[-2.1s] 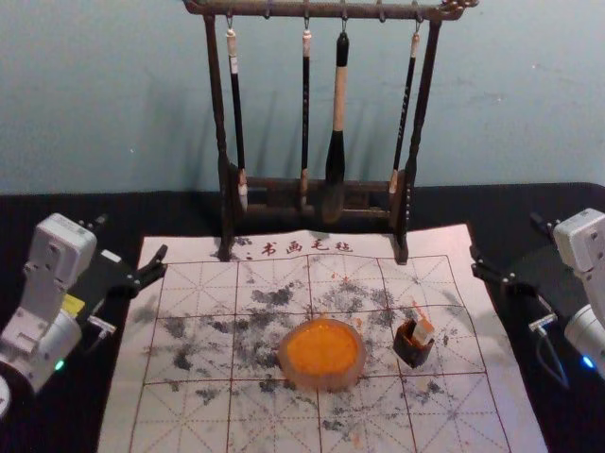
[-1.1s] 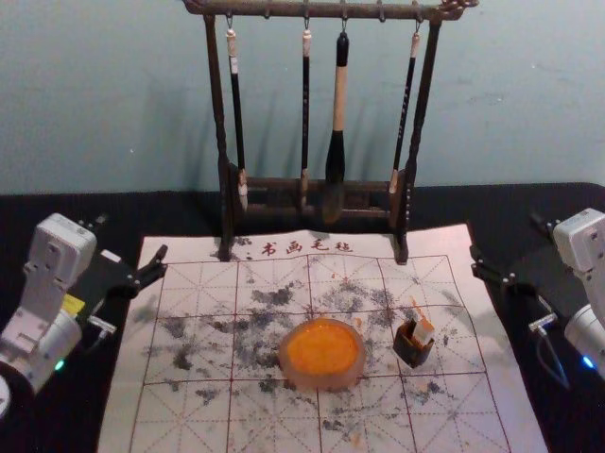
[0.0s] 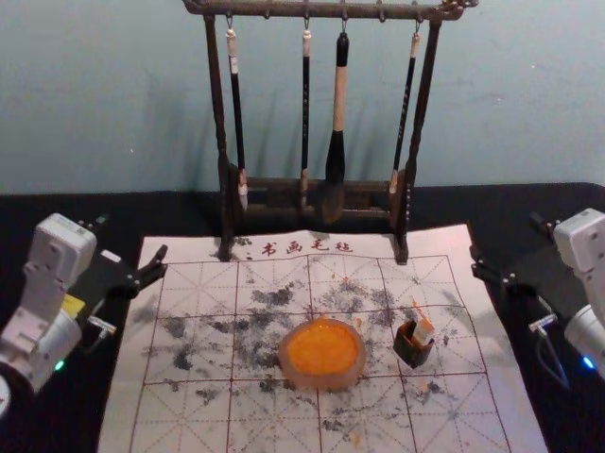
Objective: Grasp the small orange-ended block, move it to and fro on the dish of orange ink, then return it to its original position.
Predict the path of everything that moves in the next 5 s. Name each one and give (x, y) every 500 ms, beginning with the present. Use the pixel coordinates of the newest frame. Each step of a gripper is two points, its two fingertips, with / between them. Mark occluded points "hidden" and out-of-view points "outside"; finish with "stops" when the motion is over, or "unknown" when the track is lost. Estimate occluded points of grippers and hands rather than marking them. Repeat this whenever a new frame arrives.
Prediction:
robot's right gripper: (476, 246)/(531, 216) (460, 289)/(511, 255) (450, 328)/(496, 292) (416, 338)/(458, 300) (400, 342)/(439, 303) (401, 341)/(439, 301) (405, 344)/(444, 304) (407, 340)/(439, 307) (417, 331)/(431, 316) (426, 325)/(428, 323) (431, 314)/(434, 312)

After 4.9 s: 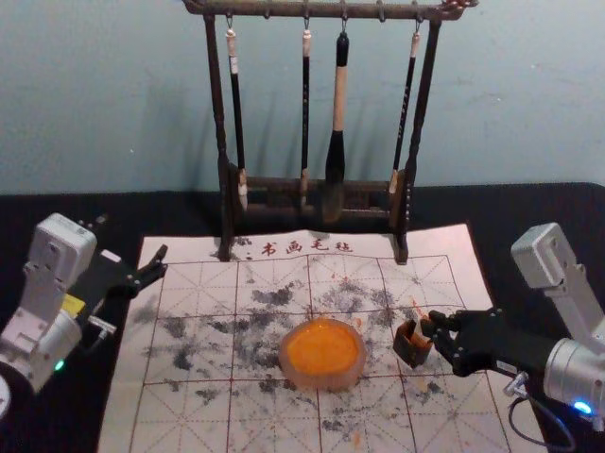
small orange-ended block: (422, 333) (427, 302) (401, 296) (367, 297) (333, 297) (327, 311) (324, 317) (326, 318) (333, 321) (339, 326) (339, 340)
robot's right gripper: (429, 319)/(431, 317) (441, 288)/(443, 286) (413, 250)/(416, 247) (354, 248)/(356, 246) (338, 278)/(340, 276) (329, 292)/(331, 290) (326, 296)/(328, 294) (327, 299)/(329, 297) (332, 299)/(334, 296) (342, 304)/(344, 302) (341, 322)/(343, 319)

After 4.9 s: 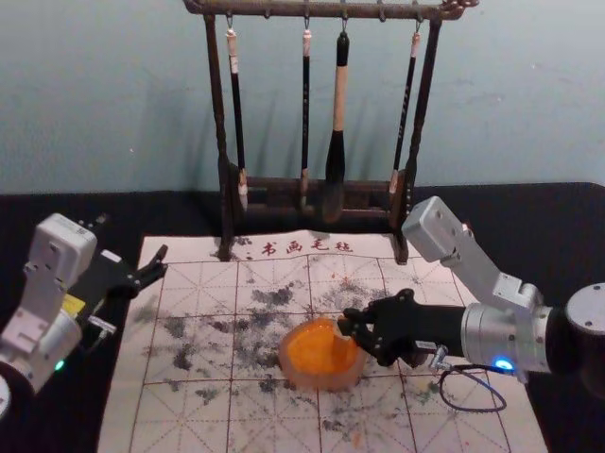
small orange-ended block: (341, 338) (328, 348) (317, 340) (313, 327) (326, 321) (340, 325) (338, 334) (331, 344) (321, 347) (315, 338) (319, 327)
robot's right gripper: (344, 319)/(345, 316) (331, 328)/(332, 325) (314, 325)/(316, 322) (315, 309)/(317, 306) (330, 302)/(332, 300) (344, 307)/(346, 304) (348, 321)/(350, 318) (338, 328)/(340, 325) (326, 333)/(327, 330) (316, 320)/(318, 317) (324, 309)/(326, 306)

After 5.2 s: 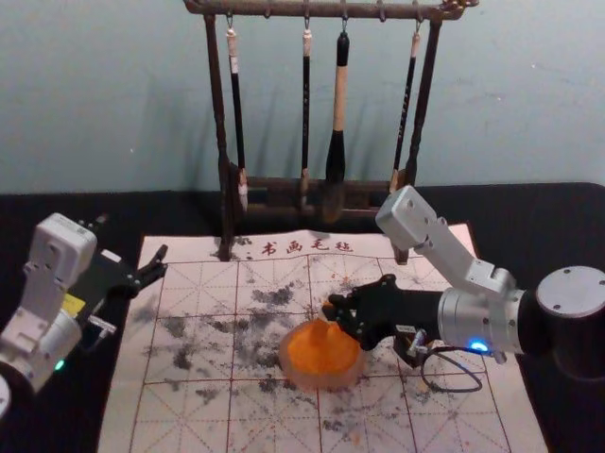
small orange-ended block: (323, 321) (337, 322) (347, 330) (344, 336) (344, 340) (343, 344) (333, 348) (318, 348) (313, 342) (318, 332) (331, 324)
robot's right gripper: (329, 305)/(330, 302) (343, 306)/(345, 303) (354, 318)/(356, 315) (352, 322)/(353, 319) (357, 328)/(359, 325) (359, 332)/(360, 329) (344, 338)/(346, 334) (328, 338)/(330, 334) (322, 330)/(324, 327) (329, 318)/(330, 315) (340, 314)/(342, 311)

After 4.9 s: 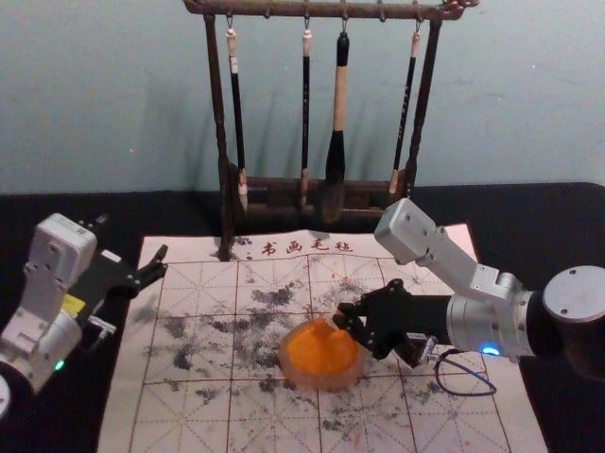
small orange-ended block: (330, 327) (334, 316) (376, 286) (423, 302) (430, 321) (425, 327) (422, 332) (420, 338) stops
robot's right gripper: (339, 314)/(340, 311) (344, 303)/(346, 300) (386, 268)/(388, 265) (442, 297)/(444, 294) (442, 311)/(444, 308) (440, 314)/(442, 311) (438, 321)/(440, 318) (428, 327)/(430, 324) (428, 327)/(430, 324) (418, 337)/(434, 313) (404, 302)/(441, 256)

